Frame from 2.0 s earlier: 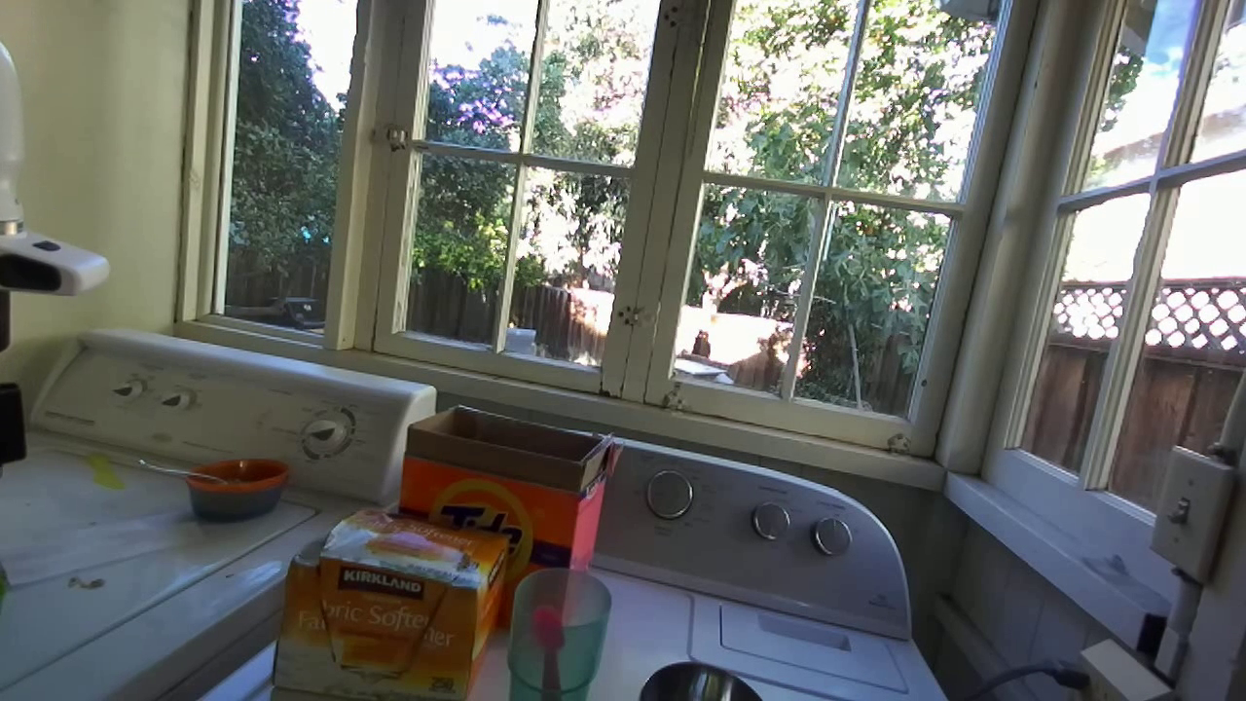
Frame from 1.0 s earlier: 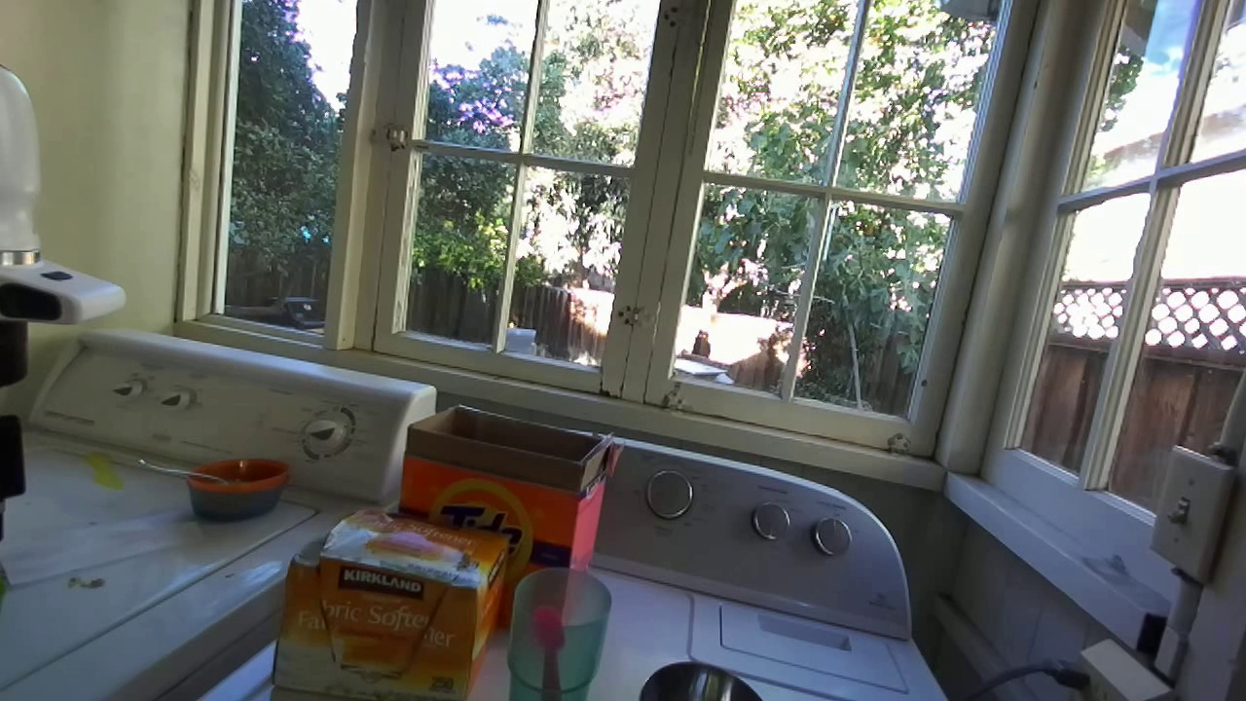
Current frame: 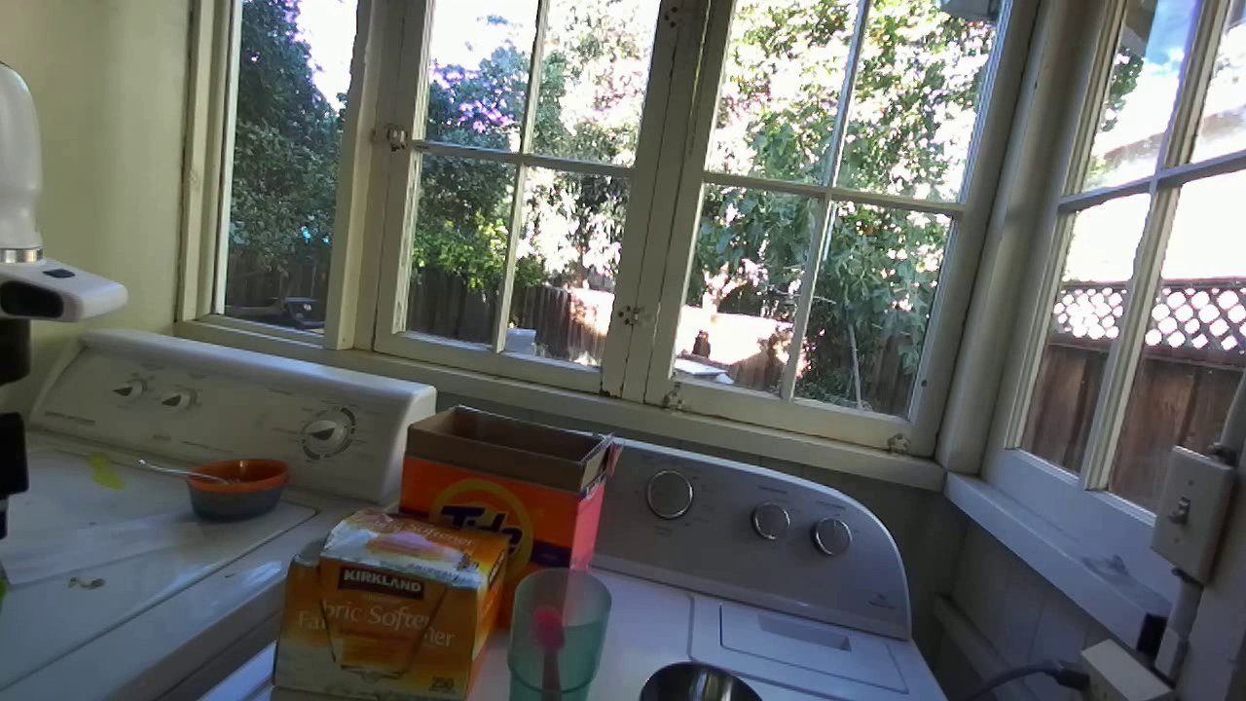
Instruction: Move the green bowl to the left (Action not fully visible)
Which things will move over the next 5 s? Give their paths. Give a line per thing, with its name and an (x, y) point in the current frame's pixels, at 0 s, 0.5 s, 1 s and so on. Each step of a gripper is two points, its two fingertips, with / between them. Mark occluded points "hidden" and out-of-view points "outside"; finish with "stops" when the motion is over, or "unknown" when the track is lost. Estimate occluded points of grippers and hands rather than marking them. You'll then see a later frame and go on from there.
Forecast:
black robot gripper: outside outside outside (12, 566)/(0, 544) (5, 575)/(0, 552) (10, 590)/(0, 565) (16, 614)/(0, 585) (11, 629)/(0, 602) (6, 628)/(0, 612) (2, 627)/(0, 619) outside

